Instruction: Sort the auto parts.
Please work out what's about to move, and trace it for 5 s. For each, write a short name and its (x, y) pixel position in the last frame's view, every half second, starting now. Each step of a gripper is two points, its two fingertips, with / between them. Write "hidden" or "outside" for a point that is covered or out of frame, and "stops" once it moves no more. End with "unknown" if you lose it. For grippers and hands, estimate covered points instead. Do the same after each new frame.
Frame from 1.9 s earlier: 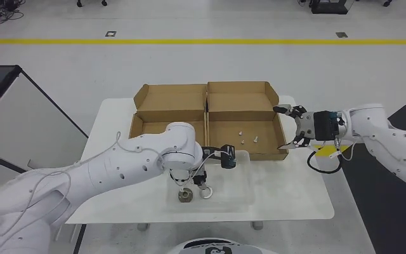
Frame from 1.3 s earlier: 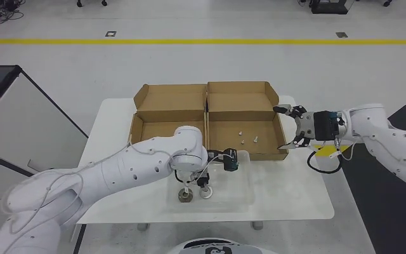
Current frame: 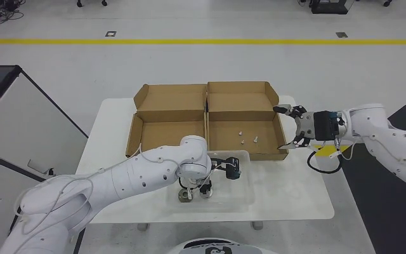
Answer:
robot's left gripper: (207, 162)/(206, 199) (207, 162)/(206, 199) (206, 165)/(204, 202) (211, 166)/(209, 199) (213, 173)/(211, 193) (207, 171)/(206, 189) (208, 173)/(207, 190) (210, 176)/(209, 192) (210, 176)/(209, 191) (209, 183)/(209, 184) (211, 179)/(211, 180)

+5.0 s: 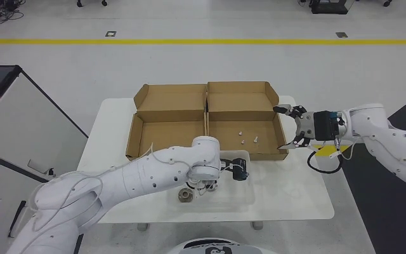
silver metal ring: (211, 186) (211, 188) (218, 172) (218, 167) (217, 163) (215, 159) (212, 154) (180, 148) (176, 132) (175, 129) (133, 120)
robot's left gripper: (211, 179)/(211, 180) (211, 180)/(211, 181) (219, 166)/(219, 167) (219, 161)/(219, 161) (223, 155)/(223, 156) (223, 155)/(223, 156) (218, 143)/(218, 144) (189, 132)/(188, 133) (184, 117)/(184, 118) (181, 115)/(181, 116) (143, 103)/(142, 105)

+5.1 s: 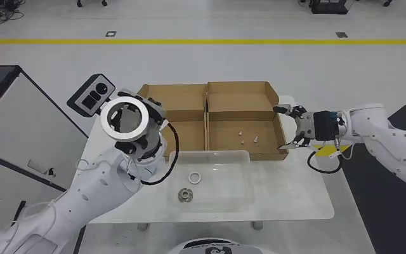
silver metal ring: (125, 119) (148, 122) (151, 126) (142, 122) (151, 113) (173, 95) (196, 77) (208, 70) (200, 84) (189, 107) (185, 120)
robot's left gripper: (138, 100)/(137, 101) (178, 112)/(177, 113) (153, 105)/(153, 106) (153, 105)/(152, 106) (173, 92)/(173, 93) (188, 66)/(188, 66) (200, 45)/(201, 45) (202, 66)/(203, 66) (195, 79)/(196, 79) (187, 103)/(187, 104) (181, 116)/(181, 116)

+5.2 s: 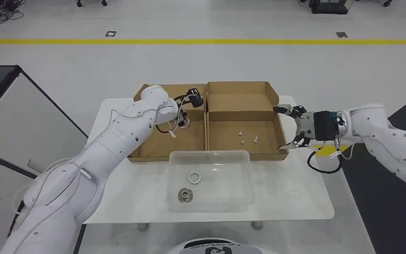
silver metal ring: (184, 123) (183, 129) (183, 131) (185, 131) (185, 131) hidden hidden hidden hidden hidden hidden
robot's left gripper: (182, 119)/(182, 119) (181, 125)/(182, 125) (181, 128)/(182, 128) (176, 115)/(187, 134) (173, 91)/(188, 118) (178, 99)/(193, 134) (191, 122)/(198, 163) (194, 125)/(199, 166) (193, 139)/(198, 180) (195, 148)/(197, 187) (201, 162)/(200, 194)

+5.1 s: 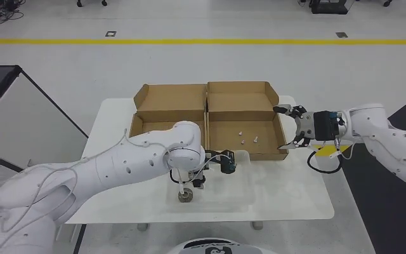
silver metal ring: hidden hidden hidden (195, 178) (197, 183) (198, 185) (198, 185) (198, 184) (199, 182) (201, 176) (202, 167)
robot's left gripper: (201, 166)/(200, 191) (197, 166)/(197, 187) (195, 164)/(195, 184) (194, 163)/(193, 181) (197, 162)/(196, 186) (197, 171)/(197, 187) (197, 173)/(197, 187) (197, 173)/(197, 186) (197, 178)/(197, 179) (202, 170)/(202, 171) (202, 162)/(202, 163)

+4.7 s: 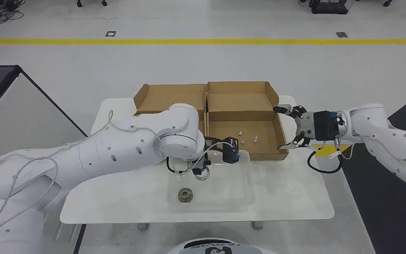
silver metal ring: (202, 173) (202, 163) (213, 156) (213, 142) (207, 130) (198, 119) (128, 97) (117, 88) (169, 101) (149, 94) (176, 101)
robot's left gripper: (203, 167)/(203, 168) (202, 162)/(202, 163) (218, 152)/(218, 153) (215, 132)/(214, 133) (218, 121)/(218, 122) (210, 110)/(210, 111) (147, 86)/(146, 87) (135, 77)/(134, 78) (183, 92)/(182, 92) (152, 80)/(151, 80) (193, 95)/(192, 96)

